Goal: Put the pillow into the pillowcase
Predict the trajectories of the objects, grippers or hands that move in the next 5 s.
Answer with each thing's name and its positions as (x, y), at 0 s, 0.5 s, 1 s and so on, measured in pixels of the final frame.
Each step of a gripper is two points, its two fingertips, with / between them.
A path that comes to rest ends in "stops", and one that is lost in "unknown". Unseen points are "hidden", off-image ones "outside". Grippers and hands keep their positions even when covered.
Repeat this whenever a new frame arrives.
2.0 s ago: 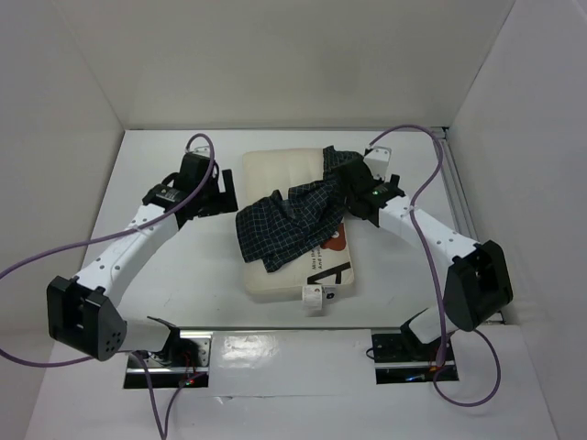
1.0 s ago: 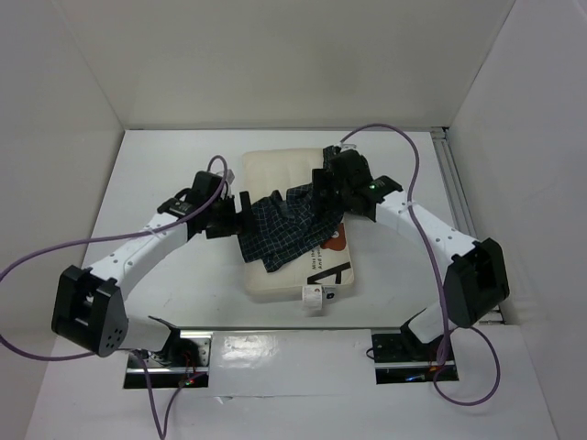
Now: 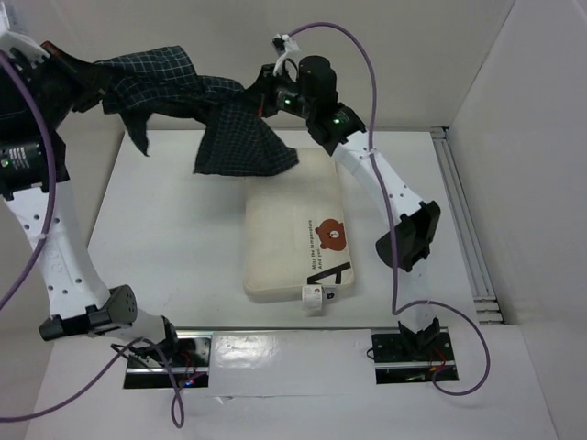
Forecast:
cream pillow with bear print: (297, 223) (298, 222) (303, 221) (342, 220) (359, 220) stops
dark plaid pillowcase: (200, 110) (209, 172) (207, 189) (228, 214) (236, 225) (235, 224) (236, 222) (234, 189) (231, 180) (222, 154) (194, 147)
robot's left gripper: (113, 68)/(113, 68) (179, 205)/(179, 205) (197, 222)/(197, 222) (262, 244)/(276, 243) (189, 241)/(212, 229) (181, 277)/(204, 261) (195, 271)/(195, 271) (162, 156)/(162, 156) (145, 127)/(145, 127) (132, 75)/(132, 75) (135, 120)/(135, 120)
robot's right gripper: (235, 100)/(235, 100) (284, 203)/(312, 202) (342, 243)/(342, 243) (381, 200)/(411, 213) (288, 237)/(318, 231) (270, 268)/(292, 261) (282, 263)/(282, 263) (287, 199)/(287, 199) (290, 149)/(290, 149) (265, 74)/(265, 74) (263, 130)/(263, 130)

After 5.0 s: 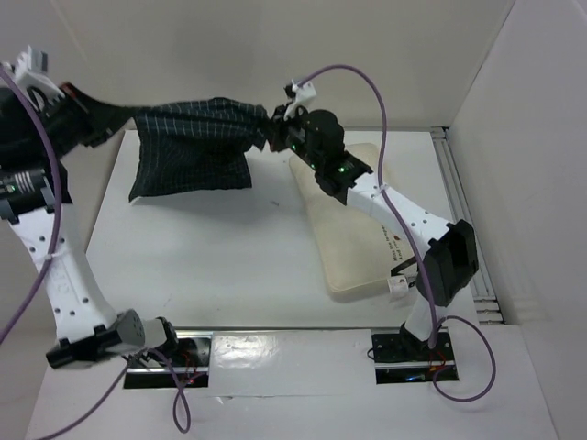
cream pillow with bear print: (359, 220) (359, 220) (359, 221) (381, 229) (388, 229) (387, 230) (344, 259) (330, 267) stops
dark plaid pillowcase: (194, 147) (230, 210) (233, 214) (234, 214) (234, 214) (234, 215) (232, 217) (220, 225) stops
robot's left gripper: (130, 108)/(130, 108) (190, 255)/(207, 242) (195, 240)/(211, 230) (207, 217)/(232, 210) (197, 229)/(220, 223) (210, 238)/(210, 238) (208, 233)/(208, 233) (195, 252)/(195, 252) (190, 228)/(211, 222) (204, 239)/(223, 242) (213, 230)/(215, 230)
robot's right gripper: (262, 122)/(262, 122) (295, 209)/(324, 202) (327, 235)/(346, 236) (362, 232)/(381, 236) (311, 196)/(337, 194) (331, 192)/(331, 192) (299, 259)/(302, 256) (284, 226)/(312, 212) (276, 232)/(303, 220) (286, 243)/(314, 233) (290, 246)/(318, 236)

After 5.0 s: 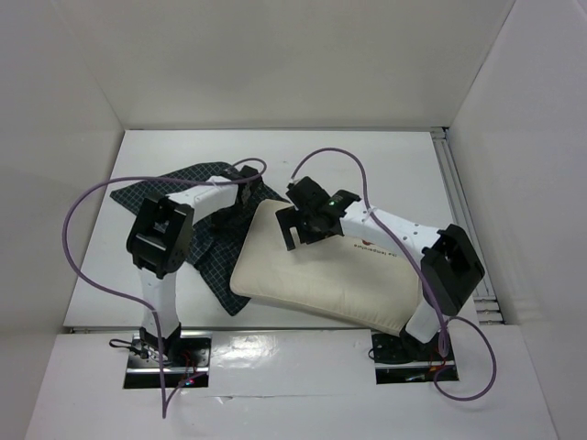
cream pillow with bear print: (330, 267) (330, 267) (330, 267) (330, 267) (329, 270) (328, 274) (320, 266) (308, 254) (307, 250) (308, 244) (314, 232)
dark plaid pillowcase: (219, 225) (217, 225) (216, 224) (215, 223) (215, 221) (216, 218) (210, 222) (210, 224) (212, 223) (214, 222) (218, 213)
robot's left gripper: (212, 231)/(217, 231) (217, 212)/(217, 212) (217, 213)/(217, 213) (214, 208)/(214, 208) (214, 203)/(214, 203) (215, 199)/(215, 199) (211, 214)/(211, 214) (212, 213)/(212, 213) (208, 216)/(208, 216) (209, 219)/(209, 219) (213, 215)/(213, 215)
robot's right gripper: (290, 245)/(318, 236) (283, 252)/(306, 243) (291, 241)/(291, 241) (270, 254)/(273, 252) (280, 245)/(280, 245) (268, 267)/(268, 267) (260, 237)/(260, 237) (255, 220)/(255, 220) (258, 215)/(258, 215) (259, 211)/(259, 211) (264, 199)/(264, 199)

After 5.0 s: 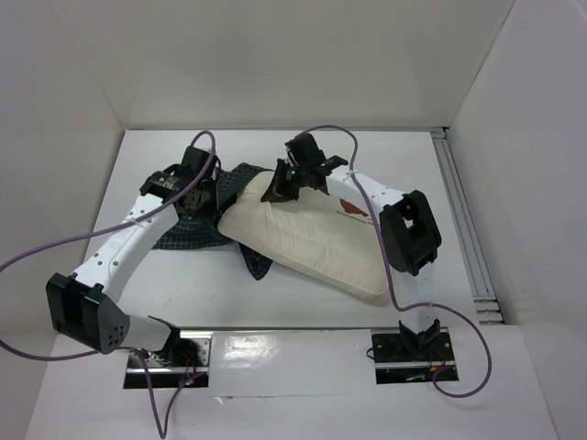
cream pillow with bear print: (315, 233) (312, 227) (317, 226) (321, 226) (324, 227) (325, 227) (327, 225) (323, 229) stops
dark plaid pillowcase: (218, 214) (220, 208) (222, 200) (219, 199) (219, 198) (221, 196) (221, 195) (217, 203) stops
robot's left gripper: (211, 214)/(211, 214) (233, 204)/(233, 204) (203, 207)/(227, 200) (218, 257)/(236, 245) (236, 246)/(249, 237) (251, 234)/(251, 234) (248, 224)/(248, 224) (237, 254)/(244, 251) (212, 231)/(230, 223) (216, 223)/(228, 219) (236, 210)/(236, 210)
robot's right gripper: (264, 199)/(264, 199) (260, 199)/(260, 199) (269, 193)/(269, 193) (274, 194)/(274, 194) (275, 193)/(275, 193) (279, 190)/(279, 190) (282, 182)/(282, 182) (272, 197)/(272, 197) stops

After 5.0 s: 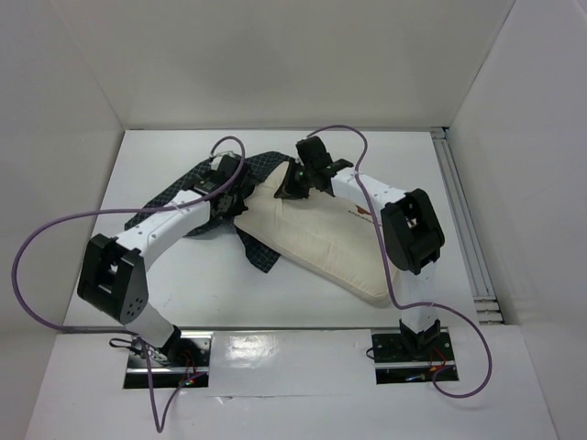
cream pillow with bear print: (323, 230) (321, 225) (326, 217) (326, 217) (326, 217) (325, 217) (305, 223) (294, 230) (284, 243) stops
dark plaid pillowcase: (219, 202) (221, 203) (217, 216) (213, 218) (213, 218) (213, 217) (218, 194) (235, 175) (243, 167) stops
robot's left gripper: (236, 210)/(236, 210) (249, 229)/(249, 229) (235, 205)/(255, 204) (243, 176)/(262, 175) (250, 175)/(260, 175) (260, 175)/(260, 175) (290, 178)/(290, 178) (295, 169)/(295, 169) (282, 180)/(307, 186) (277, 197)/(302, 198) (284, 201)/(312, 199)
robot's right gripper: (276, 197)/(276, 197) (271, 195)/(271, 195) (267, 194)/(287, 200) (368, 180)/(393, 196) (372, 197)/(394, 214) (375, 206)/(376, 207) (351, 214)/(351, 214) (322, 263)/(322, 263) (302, 245)/(332, 246) (337, 194)/(351, 199) (311, 189)/(329, 195)

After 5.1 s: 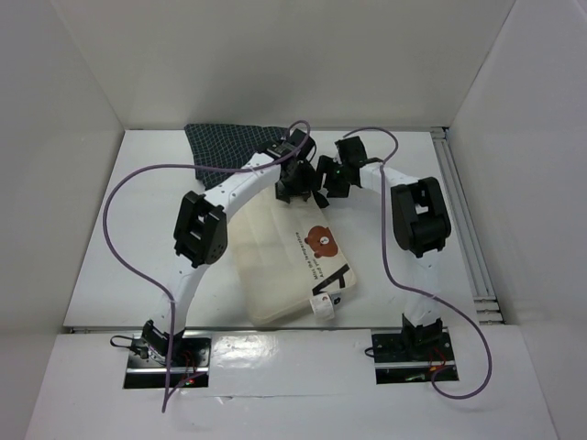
cream pillow with bear print: (282, 246) (279, 246) (266, 247) (255, 244) (261, 239) (273, 239) (314, 245) (346, 251) (350, 247) stops
dark plaid pillowcase: (245, 165) (245, 165) (255, 166) (287, 171) (316, 177) (321, 176) (332, 171) (337, 167) (330, 170) (323, 174) (325, 174)
robot's left gripper: (290, 202)/(306, 200) (295, 200)/(295, 200) (285, 200)/(285, 200) (285, 200)/(285, 200) (278, 200)/(306, 198) (193, 217)/(208, 211) (259, 250)/(280, 243) (233, 228)/(254, 219) (259, 228)/(282, 223) (284, 213)/(284, 213) (294, 224)/(294, 224)
robot's right gripper: (309, 190)/(326, 196) (312, 198)/(312, 198) (315, 221)/(315, 221) (316, 244)/(316, 244) (320, 252)/(346, 249) (289, 249)/(312, 246) (306, 200)/(336, 199) (298, 220)/(309, 217) (316, 205)/(316, 205) (315, 213)/(315, 213) (312, 198)/(312, 198)

